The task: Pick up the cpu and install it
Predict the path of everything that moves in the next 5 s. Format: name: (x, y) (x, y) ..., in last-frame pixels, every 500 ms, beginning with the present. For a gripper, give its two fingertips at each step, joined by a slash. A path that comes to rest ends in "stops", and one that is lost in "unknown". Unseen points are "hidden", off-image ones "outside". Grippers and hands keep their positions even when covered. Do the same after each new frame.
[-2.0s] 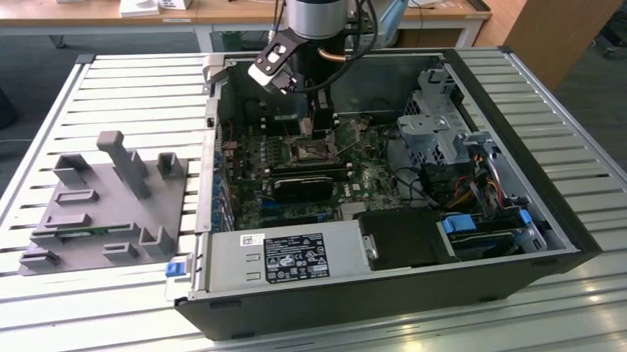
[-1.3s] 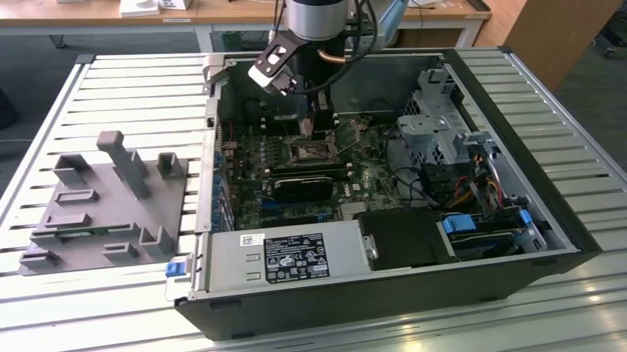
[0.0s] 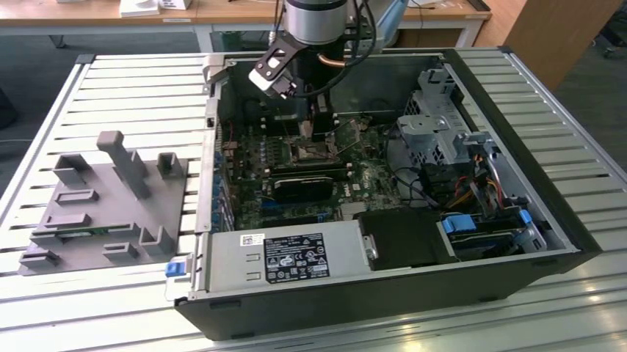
gripper: (319, 150)/(315, 132) (319, 151)/(315, 133) (319, 153)/(315, 134) (318, 154)/(314, 136) (319, 153)/(315, 135) (319, 153)/(315, 135) (318, 155)/(315, 137) (318, 157)/(314, 140) (318, 161)/(314, 143) stops

